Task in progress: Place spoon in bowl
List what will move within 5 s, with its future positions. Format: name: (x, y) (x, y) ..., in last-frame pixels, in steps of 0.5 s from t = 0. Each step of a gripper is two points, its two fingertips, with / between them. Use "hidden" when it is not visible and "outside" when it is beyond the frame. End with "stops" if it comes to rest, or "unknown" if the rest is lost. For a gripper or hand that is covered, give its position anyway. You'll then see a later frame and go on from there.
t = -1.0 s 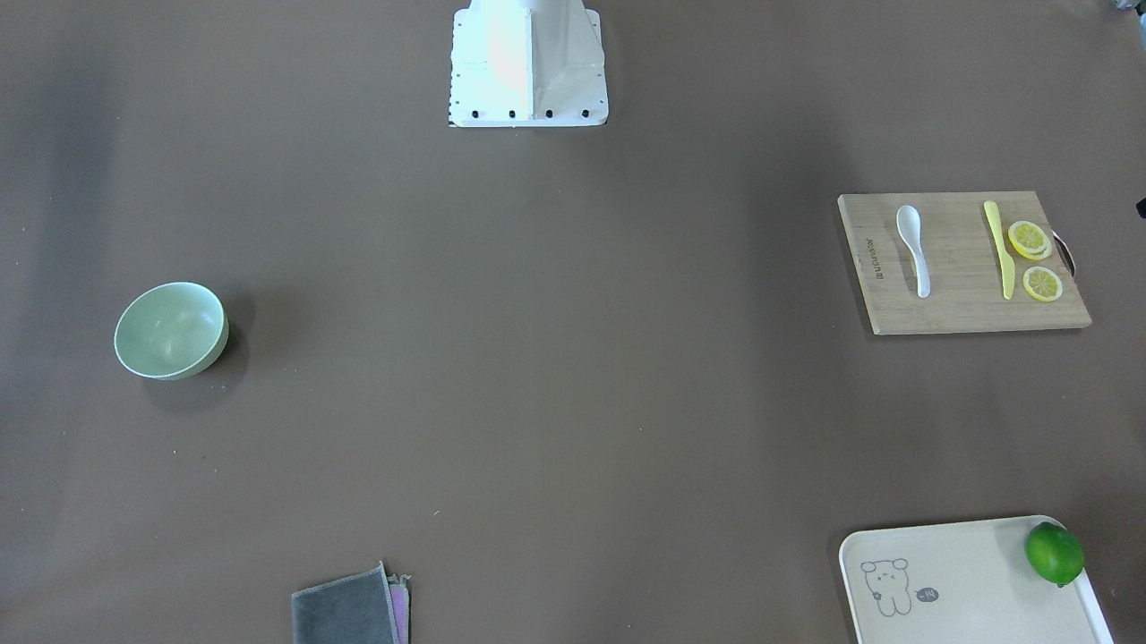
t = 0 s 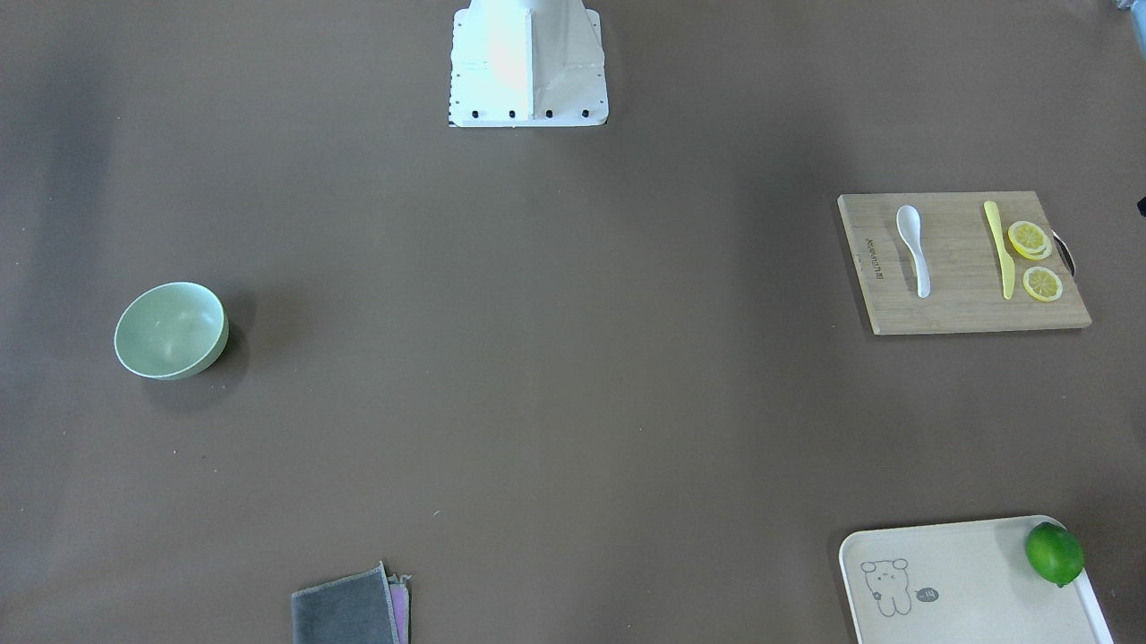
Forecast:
pale green bowl: (172, 331) (172, 331) (172, 331) (172, 331) (175, 331) (186, 330) (197, 329) (259, 314) (368, 284) (478, 254) (529, 241)
white spoon: (913, 247) (913, 247) (913, 247) (913, 247) (913, 247) (913, 247) (913, 247) (913, 247) (911, 248) (910, 248) (855, 253)
robot's left gripper: outside/(1141, 214) outside/(1139, 223) outside/(1130, 232) (1063, 258)/(1002, 249) (998, 272)/(937, 263) (960, 281)/(899, 271) (949, 277)/(891, 268) (945, 273)/(896, 268) (933, 274)/(894, 269) (915, 275)/(905, 274) (873, 279)/(863, 278)
robot's right gripper: outside outside outside (11, 232)/outside (115, 289)/(54, 295) (142, 321)/(86, 327) (161, 332)/(135, 334) (239, 315)/(236, 315) (372, 285)/(369, 285) (454, 253)/(451, 253) (486, 236)/(483, 236)

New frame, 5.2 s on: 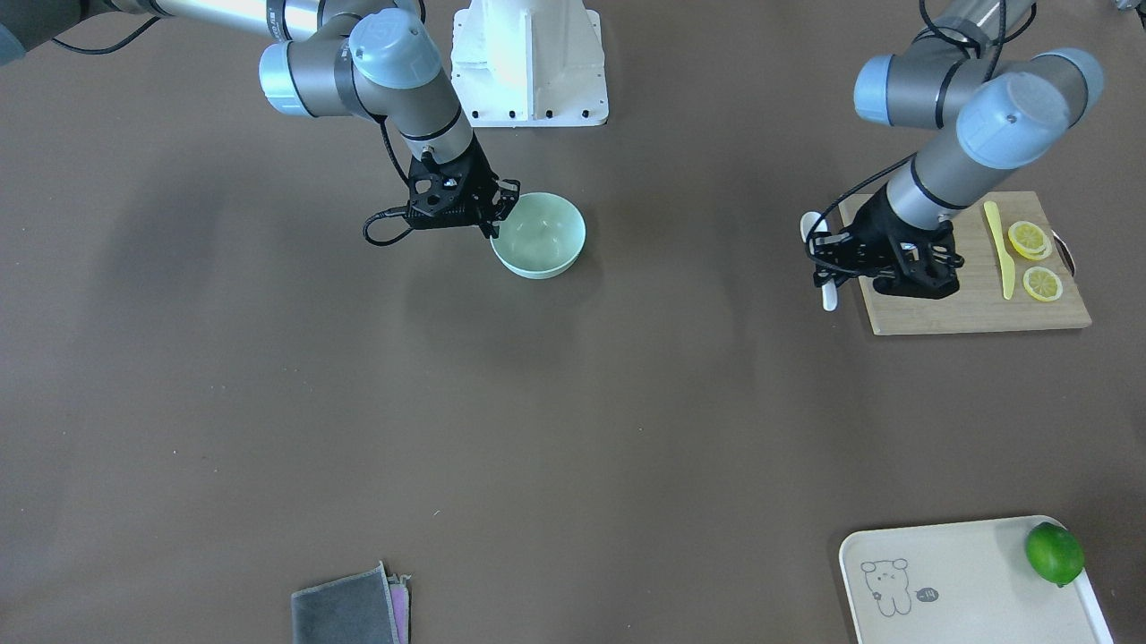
white spoon: (820, 256) (692, 265) (623, 263) (563, 260) (553, 257) stops
robot's left gripper: (825, 286)/(814, 285) (695, 295)/(684, 295) (613, 289)/(602, 290) (577, 276)/(565, 277) (639, 281)/(586, 284) (764, 285)/(705, 278) (996, 289)/(932, 267) outside/(1089, 240) outside/(1121, 224) outside/(1123, 218) outside/(1127, 216)
robot's right gripper: (495, 234)/(490, 234) (477, 219)/(435, 222) (371, 214)/(307, 220) (311, 227)/(243, 234) (295, 228)/(227, 235) (241, 236)/(170, 244) (84, 239)/(6, 251) outside outside stops

